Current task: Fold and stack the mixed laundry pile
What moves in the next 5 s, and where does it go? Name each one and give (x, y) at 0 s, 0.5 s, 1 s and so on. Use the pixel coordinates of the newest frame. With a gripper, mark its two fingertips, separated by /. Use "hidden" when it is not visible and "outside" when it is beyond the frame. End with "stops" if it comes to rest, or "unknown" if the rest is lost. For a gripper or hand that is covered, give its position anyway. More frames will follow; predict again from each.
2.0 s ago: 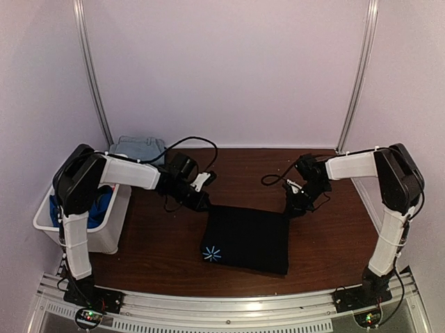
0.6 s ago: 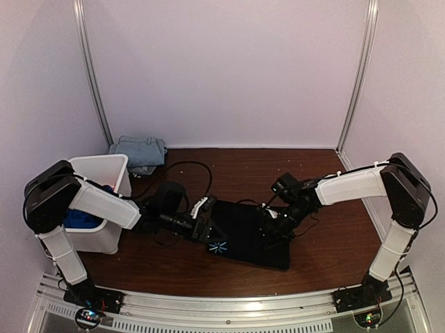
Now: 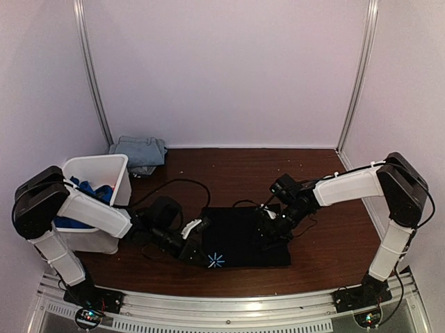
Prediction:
black t-shirt with blue star print: (245, 237) (243, 237) (244, 238) (244, 238) (244, 238) (243, 236) (234, 226) stops
left gripper: (207, 266)/(210, 262) (199, 265)/(202, 262) (204, 264)/(210, 260) (209, 263)/(218, 259) (218, 233)/(229, 228) (222, 213)/(232, 210) (230, 202)/(240, 195) (245, 244)/(253, 241) (253, 262)/(263, 261) (257, 265)/(268, 263) (263, 253)/(273, 250)
right gripper: (256, 243)/(264, 249) (255, 238)/(266, 244) (256, 244)/(267, 251) (257, 250)/(268, 260) (254, 220)/(263, 231) (255, 199)/(264, 211) (272, 180)/(281, 192) (284, 214)/(295, 227) (284, 218)/(293, 232) (284, 222)/(293, 239) (279, 222)/(285, 238)

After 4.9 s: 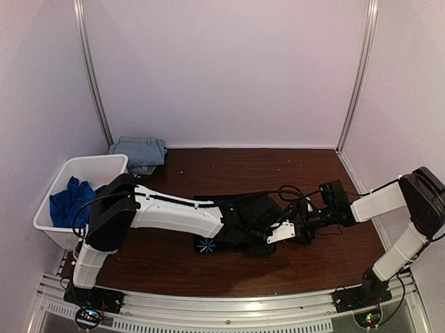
black t-shirt with blue star print: (234, 223) (237, 225) (236, 226) (238, 229) (261, 223) (332, 180) (318, 165) (250, 221) (241, 227) (246, 236) (252, 246)
left gripper: (263, 254)/(273, 251) (264, 247)/(273, 244) (255, 251)/(263, 248) (251, 255)/(260, 253) (235, 248)/(245, 244) (217, 246)/(235, 232) (188, 237)/(204, 220) (167, 232)/(180, 213) (171, 231)/(183, 215) (185, 233)/(195, 219) (200, 235)/(207, 224)
right gripper: (280, 222)/(286, 238) (273, 222)/(278, 237) (264, 210)/(269, 219) (267, 208)/(270, 215) (292, 198)/(295, 202) (336, 150)/(340, 153) (286, 157)/(291, 160) (213, 214)/(218, 218) (230, 163)/(238, 169) (250, 182)/(259, 189) (270, 202)/(279, 208)

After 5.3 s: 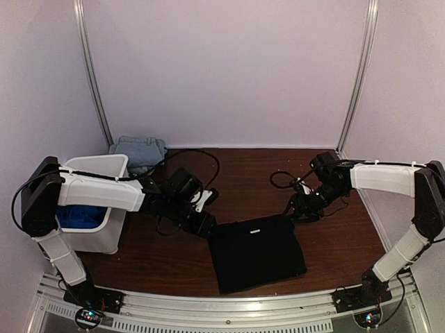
black t-shirt with blue star print: (256, 253) (256, 253) (255, 253) (255, 254) (255, 254) (255, 252) (255, 250) (254, 249) (252, 246) (250, 235) (250, 229)
left gripper: (209, 237)/(216, 227) (212, 232)/(220, 225) (215, 227)/(224, 222) (218, 223)/(229, 220) (220, 223)/(229, 220) (218, 220)/(224, 217) (213, 219)/(218, 216) (209, 224)/(214, 221) (204, 224)/(210, 220) (207, 214)/(211, 210) (202, 181)/(208, 174)
right gripper: (284, 215)/(293, 222) (287, 219)/(296, 227) (291, 222)/(298, 231) (294, 226)/(301, 236) (292, 225)/(299, 233) (291, 218)/(295, 222) (288, 211)/(291, 215) (283, 210)/(286, 214) (280, 204)/(283, 208) (276, 201)/(280, 205) (273, 162)/(286, 165)

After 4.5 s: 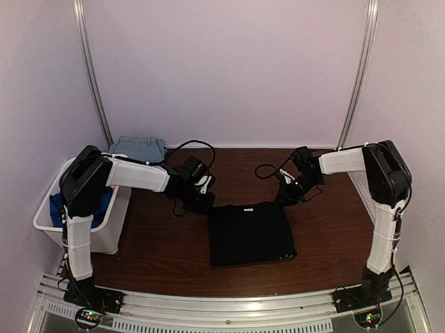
black t-shirt with blue star print: (250, 234) (250, 229) (250, 229) (250, 229) (250, 229) (250, 229) (250, 227) (250, 223) (248, 223) (230, 205) (202, 179)
left gripper: (207, 213)/(211, 209) (201, 182)/(207, 175) (186, 193)/(192, 188) (173, 202)/(179, 199) (170, 204)/(177, 200) (172, 208)/(178, 204) (184, 211)/(190, 206) (200, 211)/(206, 205) (211, 216)/(215, 211) (203, 190)/(208, 187) (184, 157)/(190, 155)
right gripper: (276, 201)/(280, 205) (272, 165)/(284, 168) (245, 218)/(257, 221) (223, 263)/(234, 264) (212, 262)/(224, 267) (211, 260)/(222, 266) (214, 250)/(223, 255) (217, 235)/(223, 238) (213, 230)/(218, 233) (233, 205)/(241, 212) (250, 191)/(262, 200)

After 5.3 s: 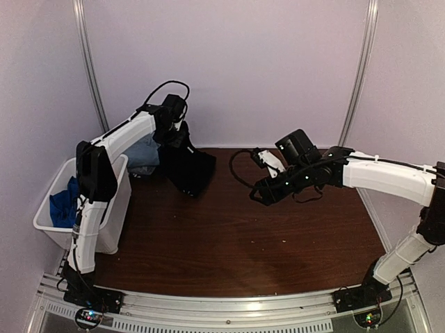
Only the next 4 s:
black t-shirt with blue star print: (186, 164) (167, 146) (159, 134) (148, 140) (140, 145) (137, 147) hidden hidden hidden
left gripper: (174, 144)/(179, 142) (159, 131)/(165, 128) (151, 120)/(157, 117) (132, 127)/(138, 124) (119, 139)/(124, 136) (106, 144)/(114, 140) (124, 156)/(132, 152) (152, 171)/(160, 167) (177, 185)/(184, 180)
right gripper: (250, 196)/(265, 205) (247, 199)/(261, 207) (245, 200)/(259, 207) (244, 201)/(258, 207) (243, 201)/(256, 206) (245, 194)/(259, 198) (264, 188)/(277, 194) (288, 183)/(301, 190) (309, 179)/(321, 187)

